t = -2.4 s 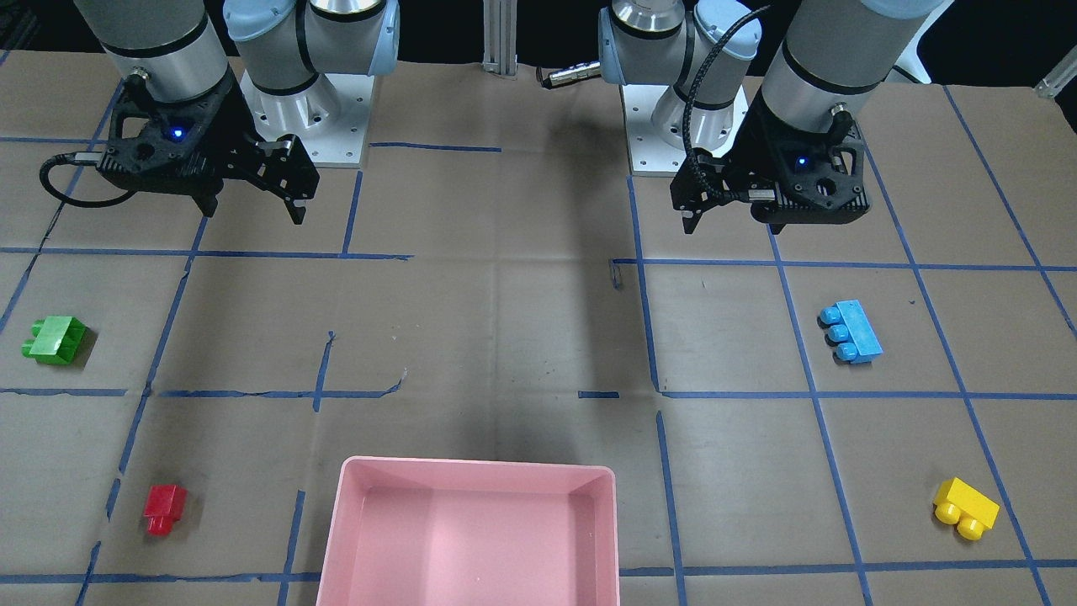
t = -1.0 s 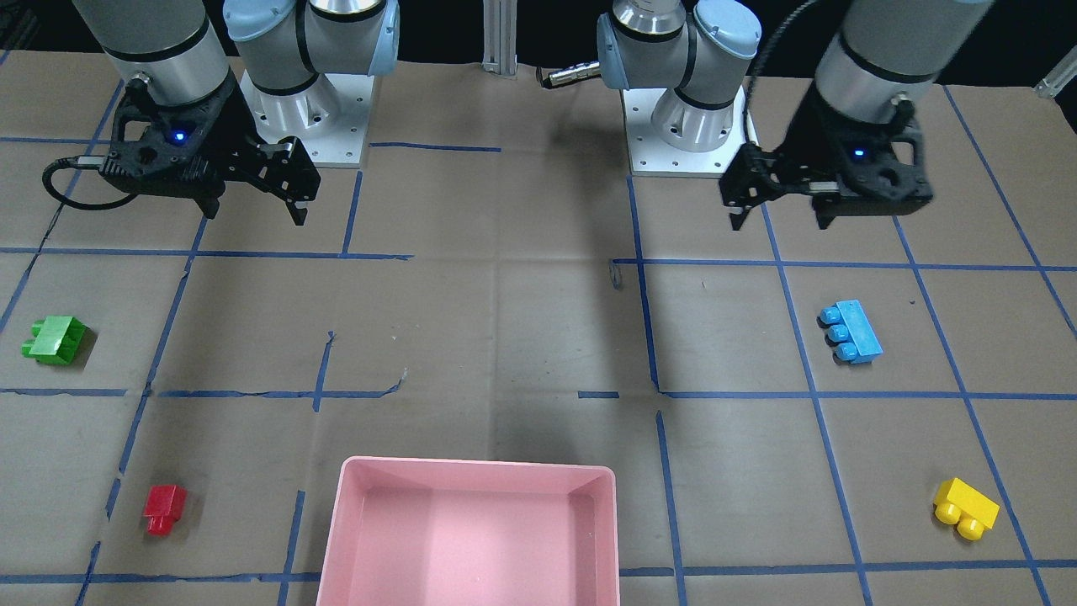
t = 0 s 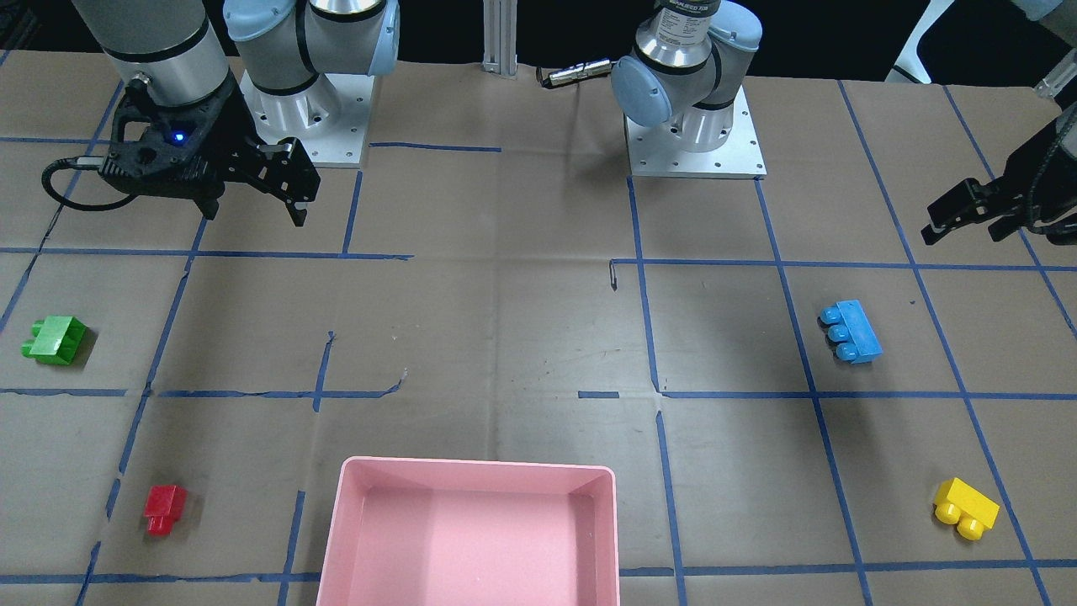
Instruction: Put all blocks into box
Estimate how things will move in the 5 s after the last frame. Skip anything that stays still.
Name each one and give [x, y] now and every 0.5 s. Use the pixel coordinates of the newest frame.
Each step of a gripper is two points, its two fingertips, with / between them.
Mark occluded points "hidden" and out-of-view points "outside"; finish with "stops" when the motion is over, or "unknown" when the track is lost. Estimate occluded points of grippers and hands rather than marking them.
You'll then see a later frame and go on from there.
blue block: [851, 332] [851, 332] [851, 332] [851, 332] [851, 332] [851, 330] [851, 328] [891, 316] [960, 302] [853, 368] [696, 455]
green block: [56, 340] [56, 340] [56, 340] [56, 340] [56, 340] [56, 340] [56, 340] [55, 341] [53, 343] [41, 345] [26, 348]
robot's left gripper: [985, 239]/[923, 242] [932, 286]/[879, 295] [911, 322]/[862, 333] [884, 340]/[837, 350] [875, 340]/[828, 349] [867, 340]/[828, 346] [858, 333]/[826, 337] [893, 327]/[859, 330] [978, 309]/[936, 310] [919, 366]/[864, 359] [686, 465]/[626, 455]
robot's right gripper: [300, 223]/[220, 216] [300, 224]/[220, 217] [273, 233]/[193, 229] [130, 241]/[45, 242] [56, 254]/outside [63, 278]/outside [66, 314]/outside [75, 332]/[9, 333] [76, 338]/[9, 341] [79, 338]/[14, 342] [73, 342]/[25, 344]

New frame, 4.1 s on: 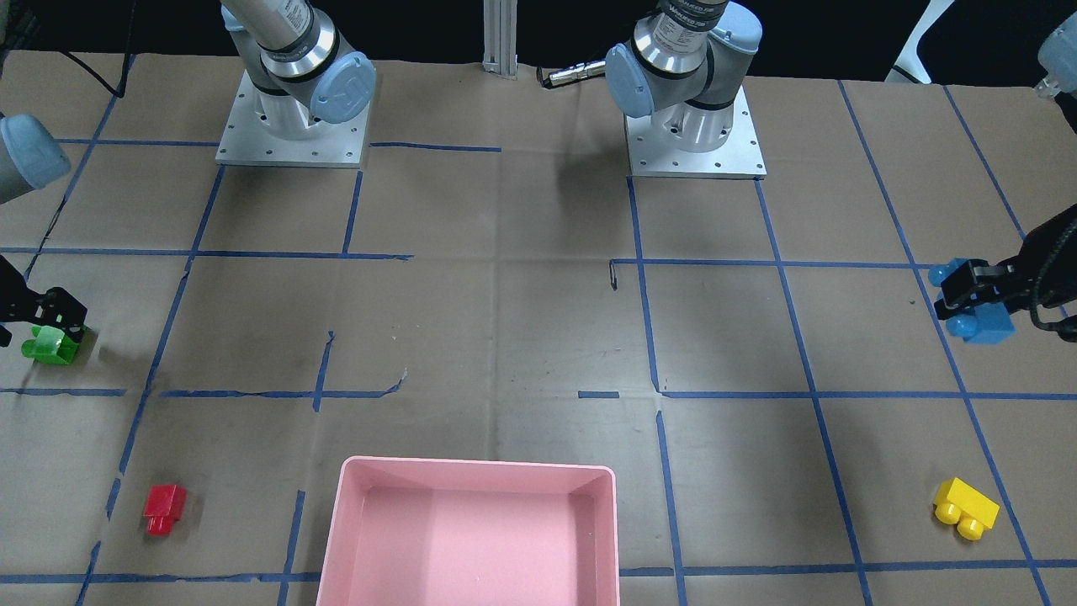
blue block: [973, 301] [816, 388] [659, 475] [542, 545] [541, 562] [540, 576] stops
green block: [52, 343] [37, 346] [23, 348] [18, 361] [41, 404] [99, 443] [298, 460] [470, 480] [475, 518] [480, 555] [468, 579]
robot's left gripper: [980, 315]/[934, 314] [876, 388]/[819, 379] [637, 488]/[578, 479] [569, 569]/[515, 562] [560, 585]/[505, 585] [603, 540]/[514, 543] [749, 450]/[652, 446] [932, 410]/[845, 405] [1059, 385]/[989, 399] outside/[1070, 418] outside
robot's right gripper: [77, 338]/[10, 341] [78, 339]/[16, 342] [69, 342]/[25, 344] [16, 350]/outside outside [151, 435]/[89, 451] [391, 417]/[342, 428] [499, 473]/[452, 484] [521, 512]/[472, 524] [507, 542]/[455, 557] [509, 541]/[433, 563]

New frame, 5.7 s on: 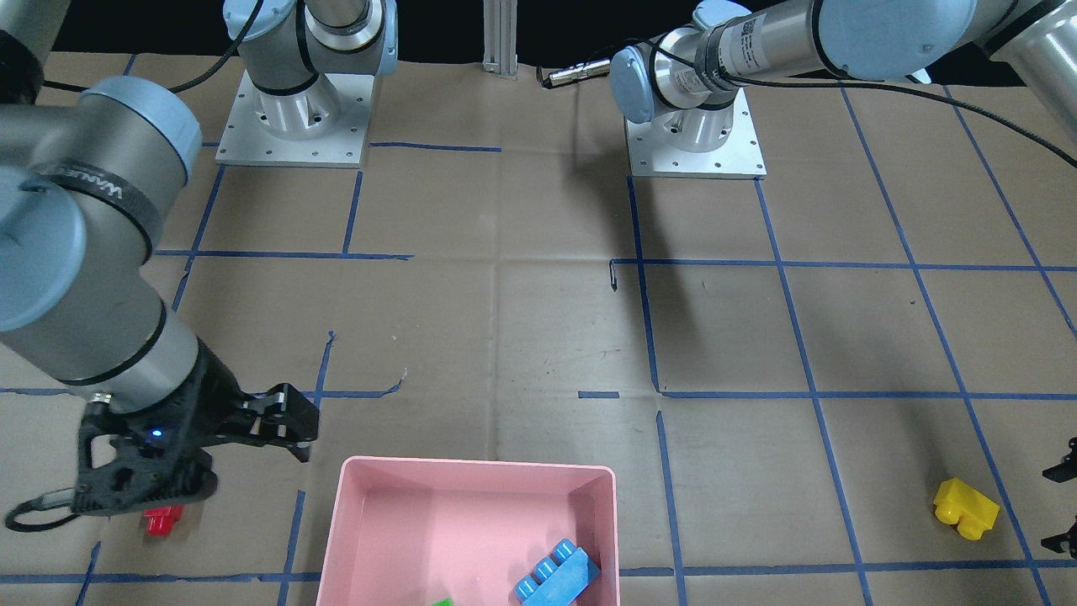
red block: [163, 508] [163, 508] [163, 508] [163, 508] [163, 508] [163, 508] [162, 507] [152, 502] [142, 496] [241, 506] [375, 521]
yellow block: [966, 507] [966, 507] [966, 507] [965, 503] [969, 502] [977, 503] [982, 500] [966, 476] [950, 453] [889, 462] [815, 480]
robot's left gripper: [1050, 479]/[1050, 543] [996, 489]/[992, 550] [970, 477]/[964, 535] [965, 475]/[958, 530] [961, 481]/[955, 527] [959, 488]/[955, 525] [988, 488]/[983, 526] [1019, 440]/[996, 471] [980, 437]/[938, 455] [879, 443]/[828, 455] [825, 449]/[773, 460]
robot's right gripper: [316, 461]/[227, 476] [193, 457]/[101, 457] [196, 462]/[124, 458] [209, 480]/[142, 477] [198, 501]/[129, 501] [197, 501]/[131, 503] [192, 499]/[151, 501] [181, 482]/[156, 484] [152, 472]/[122, 476] [343, 484]/[317, 490] [485, 522]/[454, 535]

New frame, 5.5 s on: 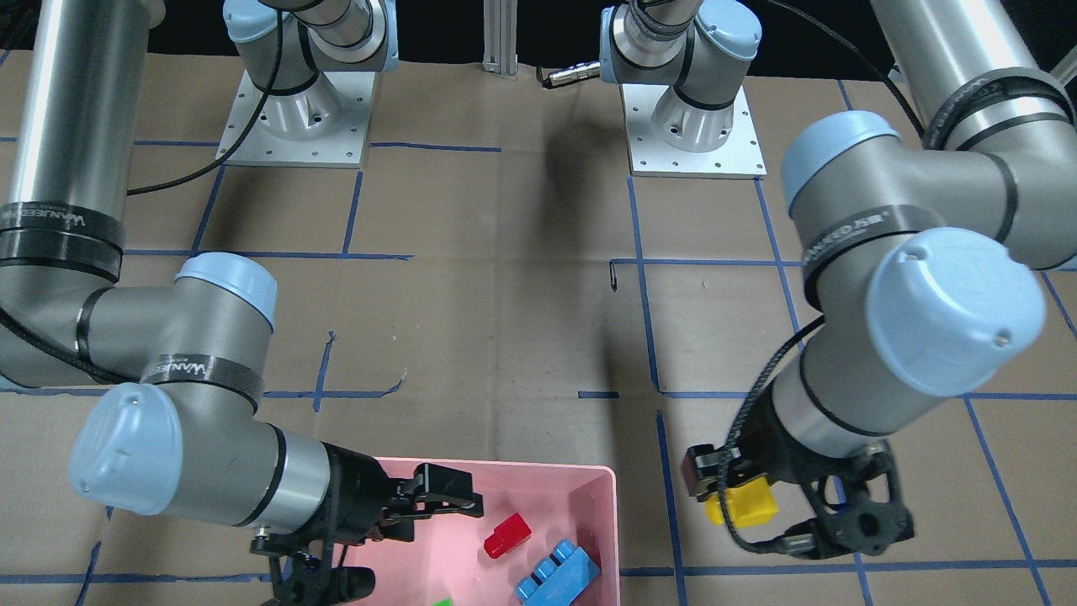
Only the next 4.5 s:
yellow block: [742, 498] [622, 557] [525, 598] [488, 593] [459, 589] stops
robot's left gripper: [753, 479]/[699, 490] [609, 538]/[554, 550] [546, 583]/[494, 596] [562, 556]/[482, 576] [624, 437]/[542, 456] [713, 333]/[630, 342] [755, 255]/[674, 257] [762, 235]/[681, 235] [769, 223]/[687, 223] [770, 223]/[687, 219]
robot's right gripper: [479, 507]/[417, 529] [337, 416]/[260, 428] [247, 288]/[153, 291] [281, 218]/[192, 221] [311, 197]/[229, 200] stops

